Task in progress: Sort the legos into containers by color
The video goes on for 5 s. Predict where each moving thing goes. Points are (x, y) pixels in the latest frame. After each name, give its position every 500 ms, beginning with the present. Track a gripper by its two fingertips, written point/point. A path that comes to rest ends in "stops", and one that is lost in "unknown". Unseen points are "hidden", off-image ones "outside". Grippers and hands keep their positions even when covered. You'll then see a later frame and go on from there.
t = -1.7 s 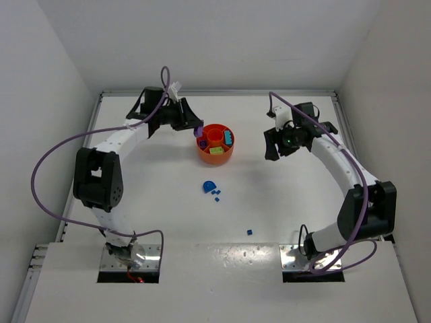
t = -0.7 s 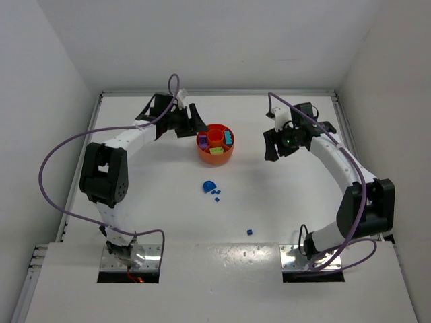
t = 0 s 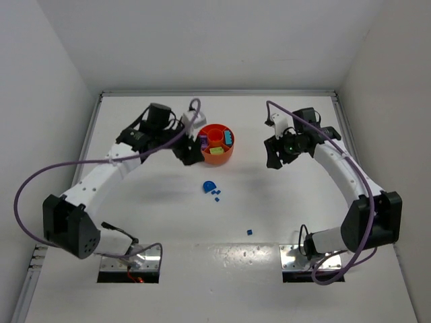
blue arch lego: (209, 186) (209, 186) (209, 186) (210, 187) (212, 187) (203, 173) (202, 140) (209, 118) (206, 115) (209, 121) (209, 125)
robot's left gripper: (196, 145)/(205, 158) (196, 187)/(201, 195) (198, 186)/(203, 186) (204, 185)/(209, 184) (210, 186)/(211, 186) (198, 171)/(198, 171) (190, 114)/(190, 114) (206, 113)/(206, 113) (203, 112)/(203, 112) (207, 119)/(207, 119) (205, 123)/(210, 125)
robot's right gripper: (268, 165)/(278, 158) (271, 174)/(282, 167) (269, 176)/(278, 170) (269, 177)/(278, 172) (269, 176)/(278, 171) (270, 176)/(280, 170) (273, 173)/(283, 167) (275, 170)/(284, 164) stops

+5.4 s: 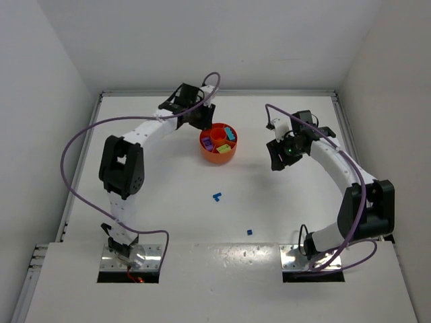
robot's left gripper: (205, 123)/(211, 126) (208, 190)/(210, 195) (225, 211)/(226, 216) (247, 225)/(248, 231) (251, 228)/(252, 238) (253, 229)/(255, 236) (253, 228)/(254, 235) (249, 228)/(251, 236) (249, 228)/(250, 235) (250, 230)/(250, 234) (238, 215)/(238, 218)
robot's right gripper: (273, 168)/(282, 163) (272, 185)/(280, 179) (274, 186)/(283, 180) (277, 179)/(287, 174) stops

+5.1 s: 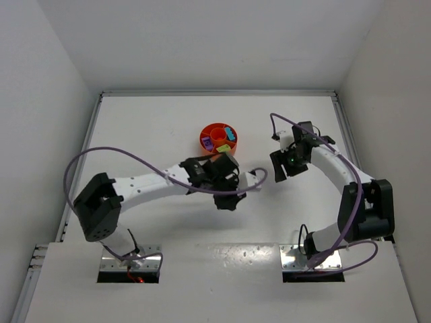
robot's left gripper: (234, 206)/(235, 209) (210, 130)/(212, 132) (206, 121)/(208, 122) (207, 125)/(209, 125) (206, 126)/(213, 128) (208, 122)/(215, 125) (200, 121)/(210, 127) (181, 151)/(196, 166) (166, 165)/(181, 178) (160, 161)/(175, 171) (154, 159)/(169, 165)
robot's right gripper: (276, 180)/(289, 175) (274, 182)/(286, 177) (271, 181)/(289, 174) (271, 182)/(289, 175) (271, 183)/(289, 176) (271, 183)/(289, 176) (271, 179)/(289, 172) (277, 166)/(295, 155) (247, 168)/(249, 158) (223, 191)/(221, 182) (220, 194)/(218, 186)

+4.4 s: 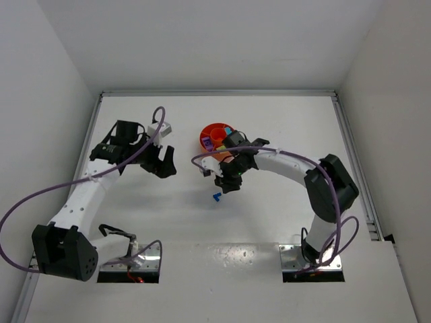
tiny blue lego: (215, 196) (214, 196) (213, 196) (212, 196) (212, 199) hidden hidden hidden hidden hidden (192, 181)
robot's left gripper: (160, 161)/(176, 171) (155, 159)/(171, 166) (152, 158)/(167, 164) (152, 159)/(167, 164) (152, 159)/(166, 164) (152, 159)/(166, 164) (152, 160)/(167, 165) stops
robot's right gripper: (224, 192)/(222, 184) (221, 193)/(219, 185) (219, 197)/(217, 190) (214, 195)/(212, 187) (213, 200)/(210, 192) (210, 204)/(208, 196) (209, 202)/(208, 197) (209, 201)/(208, 197) (210, 200)/(209, 193) (213, 198)/(212, 196) (215, 194)/(215, 193)

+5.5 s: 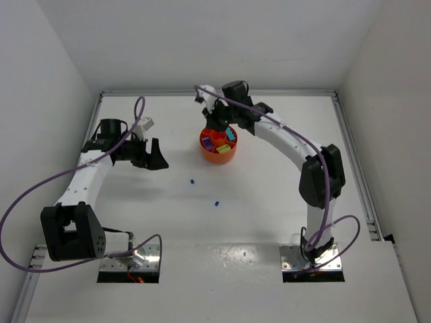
robot's left gripper: (155, 161)/(168, 165) (155, 160)/(168, 164) (154, 160)/(168, 164) (154, 161)/(168, 164) (155, 161)/(168, 164) (158, 160)/(171, 165) (180, 171)/(190, 175) (188, 180)/(197, 184) (189, 184)/(196, 187) (190, 180)/(197, 182) (190, 178)/(191, 178)
robot's right gripper: (207, 126)/(208, 125) (211, 118)/(212, 118) (213, 119)/(214, 118) (211, 121)/(214, 119) (212, 121)/(213, 120) (212, 124)/(216, 120) (240, 124)/(245, 121) (246, 130)/(252, 127) stops

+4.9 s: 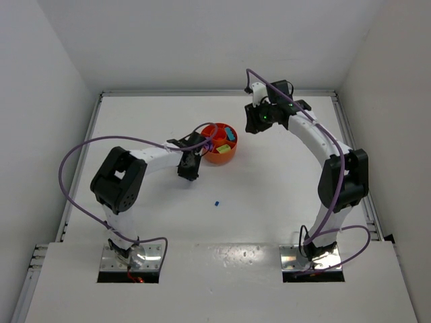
robot's left gripper: (188, 178)/(192, 179) (186, 177)/(186, 177) (197, 127)/(197, 127) (212, 130)/(212, 130) (212, 126)/(214, 127) (211, 125)/(212, 126) (209, 124)/(213, 126) (210, 125)/(211, 125) (207, 125)/(215, 128) (202, 162)/(205, 164) (208, 198)/(213, 204)
robot's right gripper: (247, 130)/(252, 127) (247, 131)/(252, 128) (248, 135)/(253, 132) (248, 134)/(253, 131) (248, 134)/(254, 131) (248, 134)/(254, 131) (248, 134)/(254, 131) (248, 134)/(253, 131) (248, 135)/(253, 132) (251, 141)/(256, 138) (252, 139)/(258, 136)

